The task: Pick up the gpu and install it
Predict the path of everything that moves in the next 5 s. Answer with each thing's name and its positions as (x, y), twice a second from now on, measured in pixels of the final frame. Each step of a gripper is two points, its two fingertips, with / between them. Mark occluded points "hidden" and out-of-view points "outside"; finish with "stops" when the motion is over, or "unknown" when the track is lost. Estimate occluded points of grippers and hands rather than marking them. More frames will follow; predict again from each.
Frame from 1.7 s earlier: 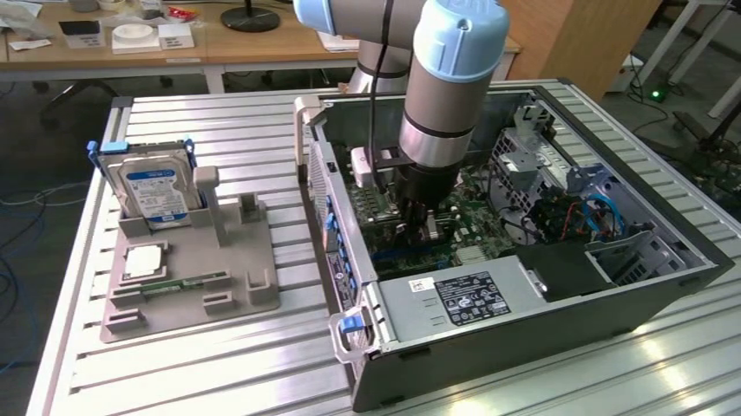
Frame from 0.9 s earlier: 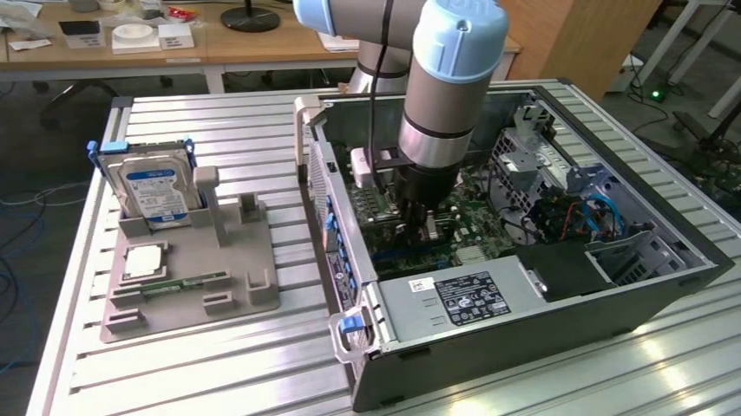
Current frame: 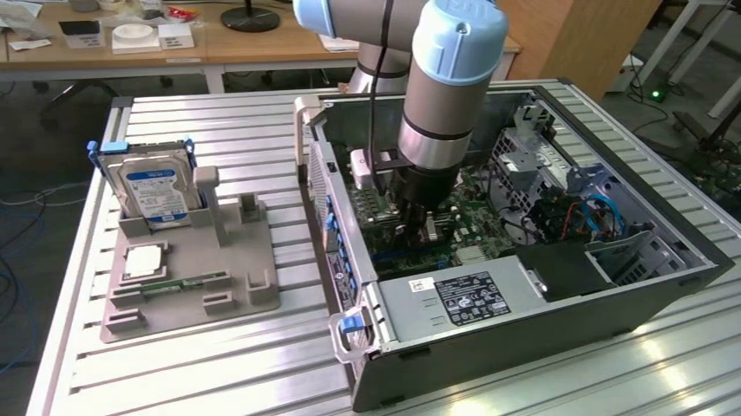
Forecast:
gripper: (404, 240)/(408, 250) (404, 240)/(408, 250) (404, 241)/(407, 251) (404, 241)/(407, 251) (404, 241)/(407, 251) (405, 236)/(410, 250) (408, 229)/(413, 244) (410, 222)/(416, 237) (414, 215)/(419, 230) (415, 214)/(420, 228) (417, 219)/(418, 222)

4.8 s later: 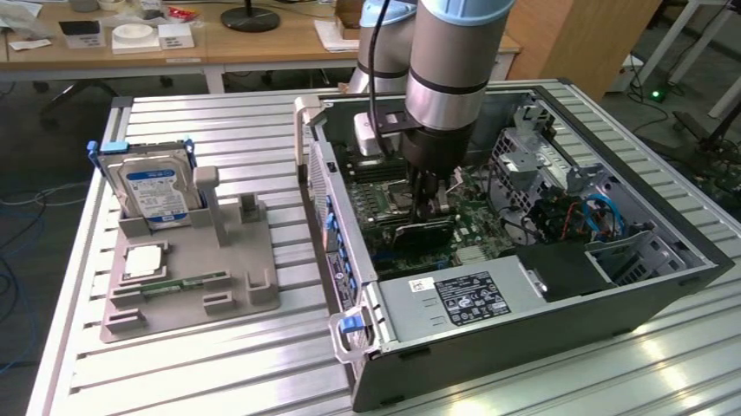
gripper: (416, 218)/(418, 224) (417, 220)/(417, 221) (417, 220)/(417, 221) (417, 220)/(417, 221) (417, 221)/(417, 221) (410, 222)/(410, 223) (407, 221)/(407, 222) (405, 219)/(405, 219) (396, 218)/(396, 219) (391, 217)/(391, 218) (389, 217)/(389, 217)

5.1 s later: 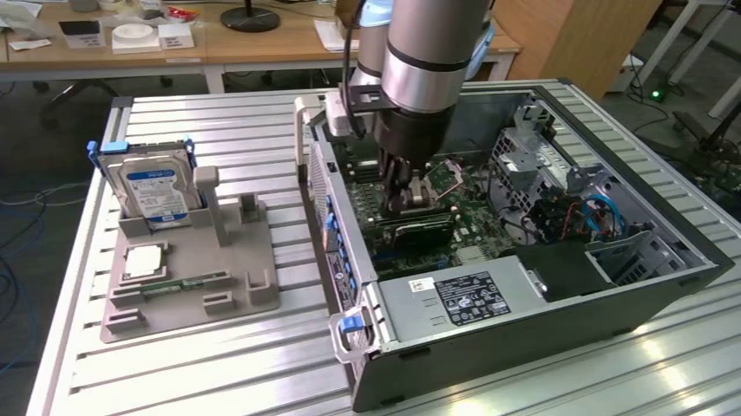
gripper: (389, 216)/(389, 216) (385, 216)/(385, 216) (377, 217)/(377, 217) (369, 218)/(369, 218) (361, 219)/(361, 219) (359, 221)/(359, 222) (360, 222)/(360, 223) (360, 217)/(360, 217) stops

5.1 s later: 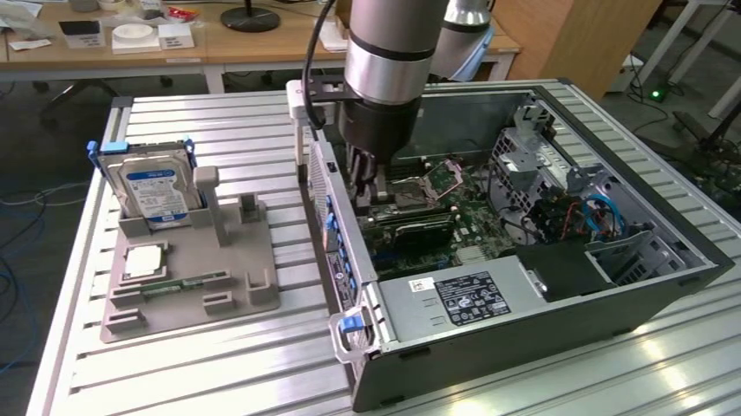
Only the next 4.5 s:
gripper: (358, 214)/(358, 214) (357, 214)/(357, 215) (355, 215)/(355, 216) (356, 216)/(356, 216) (361, 216)/(361, 217) (369, 214)/(369, 215) (377, 213)/(377, 214) (382, 214)/(382, 214) (385, 218)/(385, 218) (384, 221)/(385, 221)

